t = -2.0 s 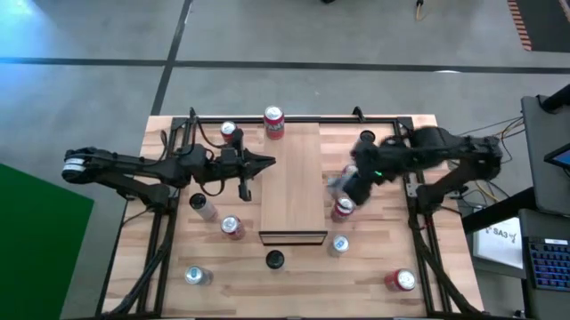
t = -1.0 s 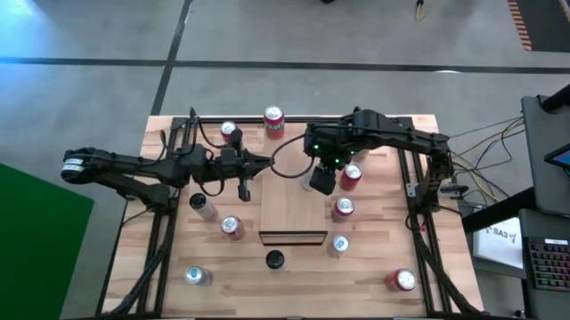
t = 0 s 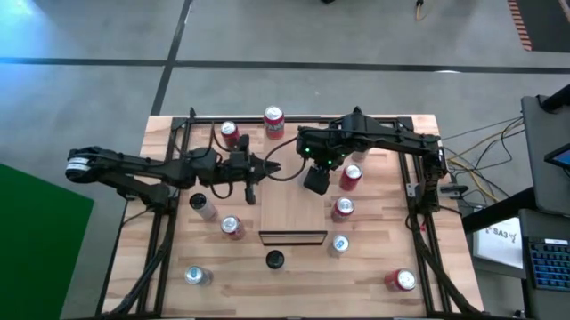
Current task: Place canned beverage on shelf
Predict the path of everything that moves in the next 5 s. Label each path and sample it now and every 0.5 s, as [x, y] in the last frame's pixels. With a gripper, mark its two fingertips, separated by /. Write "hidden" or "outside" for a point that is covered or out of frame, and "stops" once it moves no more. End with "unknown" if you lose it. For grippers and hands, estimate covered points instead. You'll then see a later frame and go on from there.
robot's left gripper: [280, 166]/[280, 167] [292, 170]/[294, 186] [301, 168]/[304, 189] [307, 166]/[311, 187] [312, 167]/[317, 188] [312, 167]/[317, 185] stops
robot's right gripper: [314, 177]/[320, 165] [314, 177]/[319, 165] [314, 177]/[319, 165] [314, 177]/[319, 166] [314, 178]/[319, 166] [313, 178]/[319, 166] [311, 181]/[319, 164] [310, 179]/[317, 164] [308, 178]/[315, 163] [303, 176]/[310, 161] [298, 167]/[305, 152]

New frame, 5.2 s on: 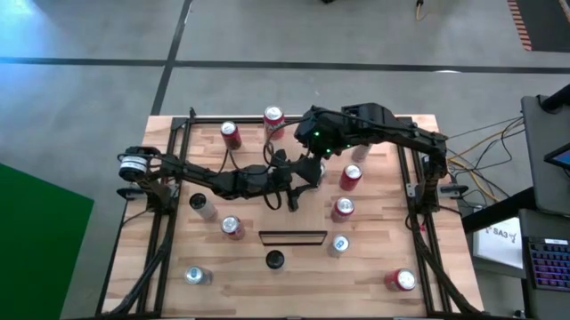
robot's left gripper: [311, 169]/[315, 182] [305, 166]/[309, 184] [290, 162]/[294, 180] [269, 162]/[272, 181] [262, 160]/[265, 179] [264, 161]/[267, 180] [267, 162]/[270, 180] stops
robot's right gripper: [298, 164]/[305, 148] [308, 162]/[313, 147] [322, 159]/[325, 150] [336, 170]/[336, 169] [336, 183]/[336, 183] [338, 188]/[338, 188] [332, 179]/[332, 179] [327, 177]/[327, 177] [324, 178]/[324, 178] [319, 181]/[319, 181] [312, 183]/[312, 183]

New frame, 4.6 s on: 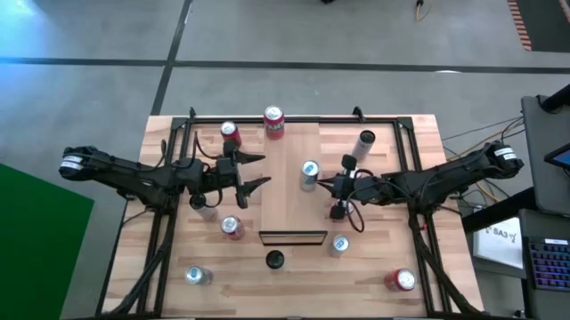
slim silver can: [309, 176] [305, 175] [305, 175] [304, 175] [304, 176] [302, 177] [298, 176] [294, 176] [290, 176] [287, 174] [284, 171]
robot's right gripper: [317, 181]/[317, 181] [312, 184]/[312, 184] [320, 170]/[320, 170] [314, 168]/[314, 168] [313, 175]/[313, 175] [312, 177]/[312, 177] [311, 176]/[311, 176] [302, 182]/[302, 182] [300, 181]/[300, 181] [291, 183]/[291, 183] [285, 181]/[285, 181]

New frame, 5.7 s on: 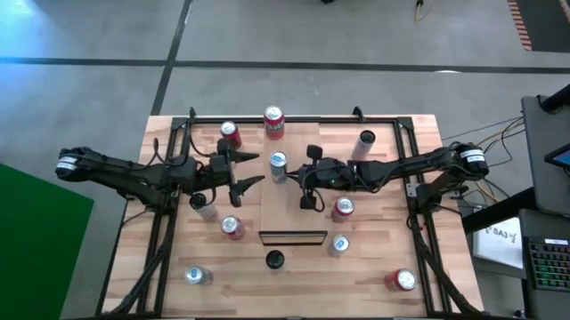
robot's left gripper: [259, 157]/[264, 175] [259, 157]/[264, 175] [259, 157]/[264, 175] [256, 154]/[261, 173] [254, 153]/[259, 171] [254, 153]/[259, 171] [259, 161]/[262, 180] [257, 167]/[258, 187] [259, 175]/[259, 195] [257, 172]/[257, 193] [253, 169]/[254, 190]
robot's right gripper: [288, 174]/[288, 174] [287, 166]/[287, 166] [284, 170]/[284, 170] [286, 159]/[286, 159] [283, 165]/[283, 165] [288, 161]/[288, 161] [307, 165]/[307, 165] [321, 198]/[321, 198] [345, 231]/[345, 231] [374, 204]/[374, 204] [385, 222]/[385, 222]

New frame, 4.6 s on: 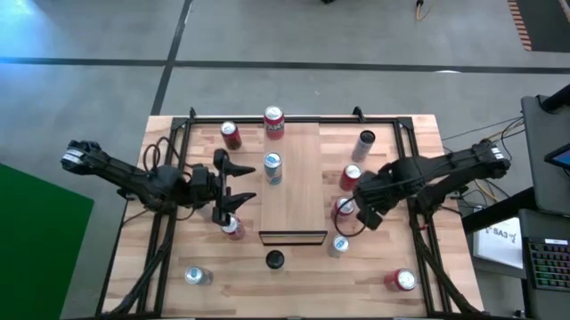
robot's left gripper: [255, 170]/[256, 192] [254, 170]/[255, 191] [257, 182]/[255, 204] [261, 198]/[258, 220] [261, 199]/[258, 220] [264, 200]/[263, 220] [262, 186]/[266, 204] [256, 177]/[262, 194] [253, 171]/[261, 191] stops
robot's right gripper: [377, 208]/[377, 208] [386, 225]/[386, 225] [376, 239]/[376, 239] [353, 234]/[353, 234] [316, 213]/[316, 213] [297, 185]/[297, 185] [293, 167]/[293, 167] [287, 166]/[287, 166] [285, 166]/[285, 166] [282, 167]/[282, 167] [290, 169]/[290, 169]

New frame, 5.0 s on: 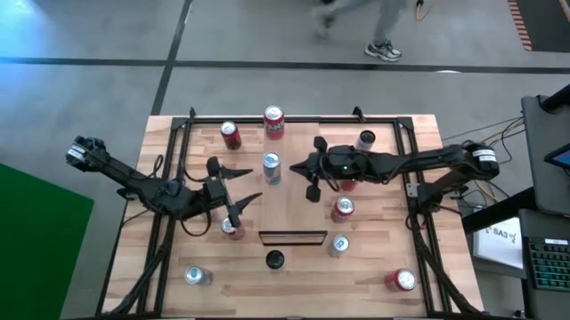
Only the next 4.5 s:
robot's left gripper: [253, 171]/[261, 191] [252, 168]/[260, 188] [252, 172]/[260, 191] [258, 181]/[264, 202] [257, 181]/[264, 202] [257, 181]/[264, 202] [257, 180]/[264, 201] [257, 175]/[266, 195] [260, 165]/[270, 184] [260, 164]/[270, 184]
robot's right gripper: [290, 169]/[290, 169] [304, 187]/[304, 187] [324, 201]/[324, 201] [341, 220]/[341, 220] [373, 213]/[373, 213] [368, 206]/[368, 206] [350, 201]/[350, 201] [349, 195]/[349, 195] [347, 186]/[347, 185] [347, 184]/[347, 184]

